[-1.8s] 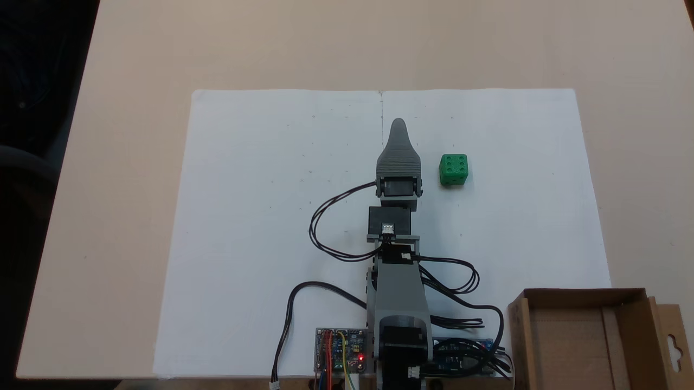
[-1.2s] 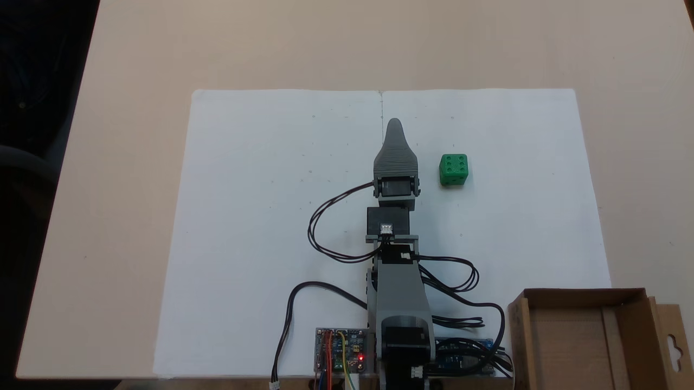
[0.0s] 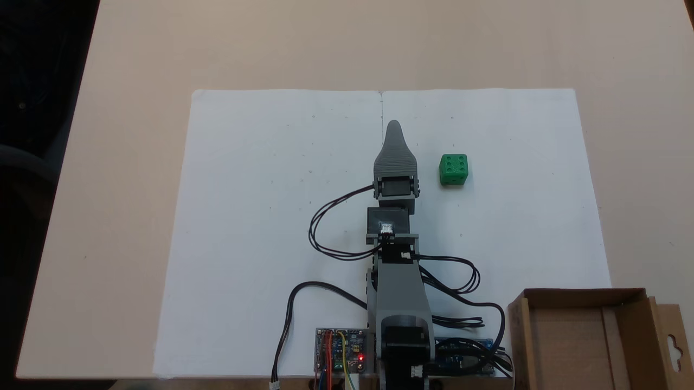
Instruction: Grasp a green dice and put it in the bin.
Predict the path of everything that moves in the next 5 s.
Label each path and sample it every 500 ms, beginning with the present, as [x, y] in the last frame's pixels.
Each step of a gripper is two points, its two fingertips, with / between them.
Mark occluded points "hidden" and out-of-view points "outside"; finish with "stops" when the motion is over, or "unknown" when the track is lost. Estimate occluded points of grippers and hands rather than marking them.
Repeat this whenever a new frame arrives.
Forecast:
gripper: [393, 118]/[393, 132] [391, 104]/[392, 135] [414, 78]/[412, 118] [438, 136]/[437, 176] [457, 130]/[456, 169] [470, 133]/[466, 170] [460, 125]/[458, 161] [464, 124]/[462, 158] [461, 134]/[459, 166] [462, 137]/[460, 168] [458, 139]/[457, 169]

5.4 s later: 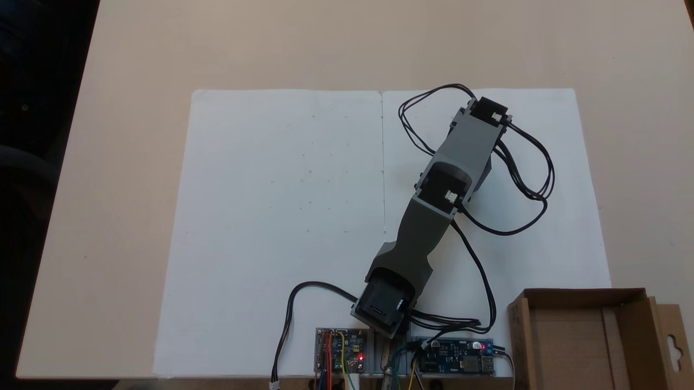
gripper: [459, 141]/[459, 171] [460, 138]/[460, 169] [456, 143]/[457, 170] [459, 149]/[459, 171] [457, 149]/[458, 170] [455, 150]/[456, 166] [488, 111]/[487, 130] [591, 148]/[577, 167] [675, 281]/[649, 291] [657, 322]/[631, 327] [675, 320]/[632, 329]

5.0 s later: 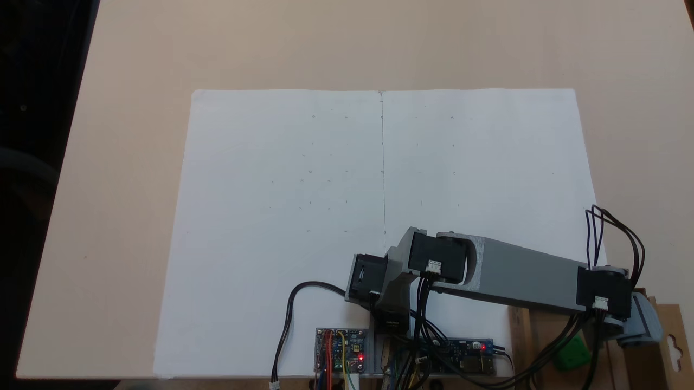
gripper: [675, 320]/[632, 329] outside/[686, 271] [657, 85]/[611, 114] [483, 30]/[462, 70] [417, 43]/[410, 81] [396, 74]/[395, 105] [393, 97]/[392, 118] [395, 115]/[394, 127] [394, 120]/[393, 132] stops

